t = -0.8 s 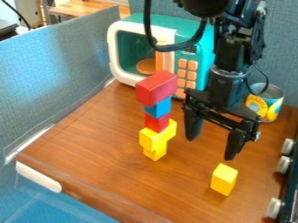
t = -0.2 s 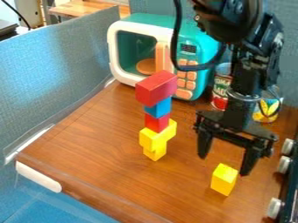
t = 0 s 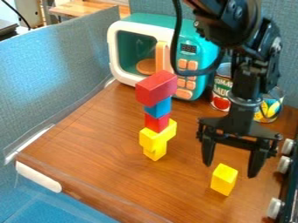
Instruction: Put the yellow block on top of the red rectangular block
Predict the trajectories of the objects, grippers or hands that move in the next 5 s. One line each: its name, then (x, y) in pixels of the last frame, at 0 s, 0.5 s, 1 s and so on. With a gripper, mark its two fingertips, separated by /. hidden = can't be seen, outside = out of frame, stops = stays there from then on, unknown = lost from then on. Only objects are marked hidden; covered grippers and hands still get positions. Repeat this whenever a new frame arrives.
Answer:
yellow cube block: (224, 179) (224, 179) (224, 179) (224, 180) (225, 168) (234, 128) (216, 81) (189, 40) (166, 47) (149, 55) (150, 63)
black robot gripper: (207, 165)/(251, 176) (202, 168)/(244, 182) (201, 166)/(239, 182) (207, 176)/(237, 189) (209, 167)/(237, 178) (213, 126)/(243, 135) (193, 80)/(225, 87) (166, 39)/(198, 44) (146, 45)/(176, 50) (130, 53)/(158, 58) (132, 61)/(158, 66)

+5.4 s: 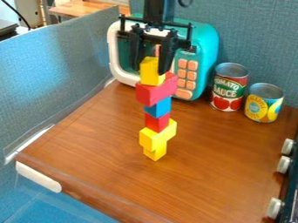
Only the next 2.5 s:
black robot gripper: (136, 69)/(162, 74) (140, 65)/(165, 70) (136, 64)/(170, 70) (133, 64)/(174, 69) (141, 52)/(182, 58) (149, 41)/(190, 46)

